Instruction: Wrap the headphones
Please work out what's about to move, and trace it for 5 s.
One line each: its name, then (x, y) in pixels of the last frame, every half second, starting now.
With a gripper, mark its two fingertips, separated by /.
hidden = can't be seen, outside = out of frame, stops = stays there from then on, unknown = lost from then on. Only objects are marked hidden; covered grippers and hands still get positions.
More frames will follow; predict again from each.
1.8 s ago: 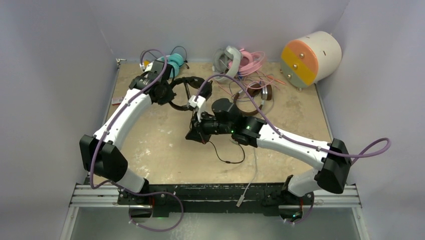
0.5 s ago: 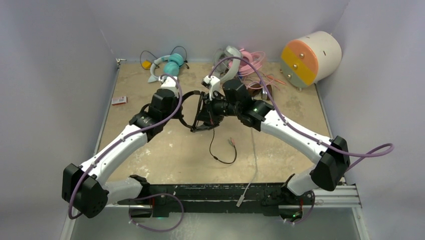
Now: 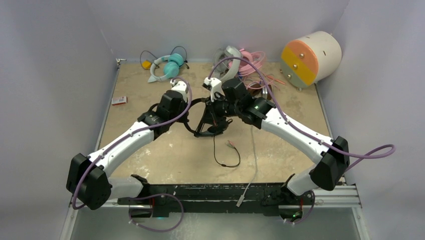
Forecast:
black headphones: (205, 117) (205, 122) (202, 128) (202, 130) (202, 129) (200, 124) stops
robot's left gripper: (186, 113)/(188, 113) (187, 114)/(188, 115) (182, 120)/(183, 120) (185, 122)/(186, 123) (185, 122)/(186, 122) (181, 118)/(182, 118) stops
robot's right gripper: (203, 119)/(203, 119) (213, 114)/(214, 113) (216, 108)/(218, 107) (218, 141)/(225, 133) (209, 166)/(217, 152) (207, 165)/(216, 152) (209, 168)/(218, 157) (206, 161)/(209, 157) (202, 142)/(202, 142) (206, 115)/(206, 115) (224, 96)/(224, 96)

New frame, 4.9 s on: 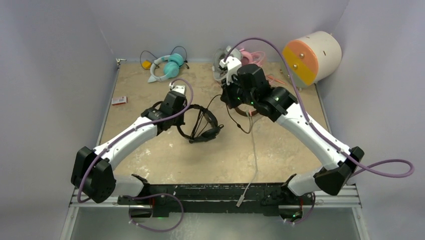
black headphones: (199, 123) (204, 131) (209, 125) (213, 111) (215, 98) (207, 88) (200, 80) (196, 82) (192, 88) (194, 104) (196, 119)
robot's left gripper: (179, 119)/(180, 119) (186, 123)/(188, 123) (189, 119)/(190, 119) (192, 108)/(194, 108) (193, 98)/(194, 98) (182, 89)/(183, 88) (180, 89)/(181, 88) (175, 90)/(176, 90) (171, 94)/(172, 93) (173, 109)/(174, 109) (175, 112)/(176, 112)
robot's right gripper: (222, 97)/(222, 97) (228, 99)/(228, 99) (220, 113)/(221, 113) (218, 116)/(222, 115) (214, 119)/(219, 116) (208, 125)/(211, 123) (196, 140)/(196, 140) (197, 143)/(197, 143) (190, 126)/(190, 126) (201, 120)/(201, 120) (208, 121)/(208, 121)

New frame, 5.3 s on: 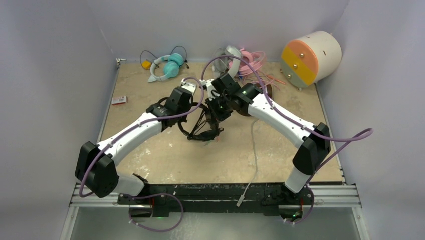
black headphones: (199, 123) (203, 129) (206, 128) (208, 127) (206, 133) (206, 134) (196, 124) (174, 120) (155, 121) (140, 124) (133, 128)
robot's left gripper: (180, 113)/(181, 114) (186, 120)/(188, 120) (190, 120)/(191, 121) (191, 120)/(192, 121) (189, 124)/(190, 125) (189, 127)/(190, 127) (177, 124)/(178, 124) (157, 128)/(157, 127) (139, 137)/(140, 136) (131, 146)/(131, 145) (129, 148)/(130, 139)
robot's right gripper: (214, 121)/(214, 121) (214, 123)/(214, 123) (216, 118)/(217, 117) (218, 114)/(222, 112) (219, 113)/(230, 107) (223, 114)/(233, 110) (226, 118)/(235, 116) stops

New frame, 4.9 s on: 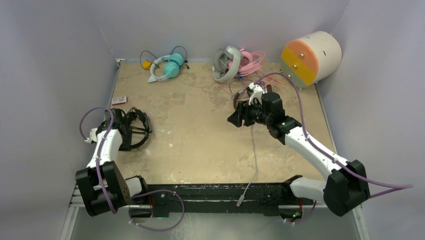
teal cat-ear headphones: (167, 68) (167, 68) (167, 68) (167, 68) (167, 68) (167, 68) (169, 68) (177, 82) (202, 123) (217, 145) (220, 148)
robot's left gripper: (128, 148)/(129, 140) (116, 140)/(121, 122) (138, 110)/(151, 97) (142, 86)/(154, 71) (140, 72)/(151, 57) (144, 77)/(155, 66) (150, 75)/(157, 70) (161, 88)/(162, 87) (185, 129)/(186, 129) (199, 147)/(203, 146) (198, 141)/(213, 146)
robot's right gripper: (228, 119)/(237, 116) (230, 118)/(239, 115) (235, 119)/(246, 115) (237, 124)/(253, 121) (240, 127)/(256, 124) (240, 128)/(256, 123) (239, 127)/(255, 122) (238, 128)/(253, 123) (237, 129)/(252, 124) (234, 135)/(249, 132) (235, 137)/(250, 134)

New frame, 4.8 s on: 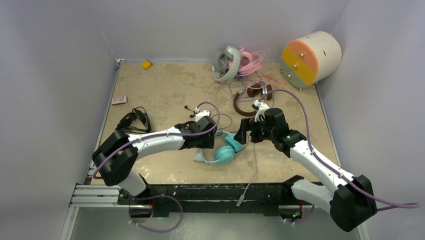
teal cat-ear headphones: (220, 148) (220, 147) (218, 147) (210, 145) (205, 148) (207, 157) (212, 165) (213, 169) (214, 170) (213, 160) (201, 141)
robot's left gripper: (198, 142)/(211, 144) (199, 141)/(211, 146) (204, 137)/(205, 137) (191, 133)/(193, 133) (188, 135)/(190, 136) (195, 142)/(196, 143) (204, 149)/(205, 150) (207, 150)/(207, 151) (210, 152)/(210, 153) (205, 148)/(206, 149) (182, 130)/(183, 131)
robot's right gripper: (234, 137)/(249, 134) (235, 137)/(250, 134) (235, 137)/(250, 133) (236, 125)/(251, 119) (233, 120)/(247, 112) (239, 131)/(252, 122) (225, 144)/(230, 133) (226, 153)/(225, 136) (215, 153)/(215, 140) (224, 122)/(224, 122) (237, 117)/(237, 117)

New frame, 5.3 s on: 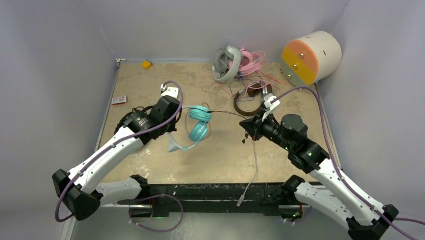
teal cat-ear headphones: (189, 127) (198, 135) (189, 124) (190, 121) (190, 118) (179, 113) (146, 111) (108, 118) (147, 116) (180, 123) (197, 125)
robot's left gripper: (170, 123)/(172, 123) (180, 128)/(182, 128) (169, 122)/(170, 122) (179, 125)/(181, 125) (177, 114)/(178, 114) (164, 115)/(165, 115) (128, 124)/(130, 123) (97, 144)/(97, 142) (111, 131)/(113, 130) (165, 124)/(166, 124) (182, 125)/(183, 125)
robot's right gripper: (240, 122)/(240, 122) (212, 127)/(212, 127) (259, 115)/(259, 115) (272, 125)/(272, 125) (280, 133)/(280, 133) (301, 138)/(301, 138) (319, 146)/(319, 146) (326, 151)/(326, 151) (323, 144)/(323, 144) (291, 119)/(291, 119) (258, 116)/(269, 117)

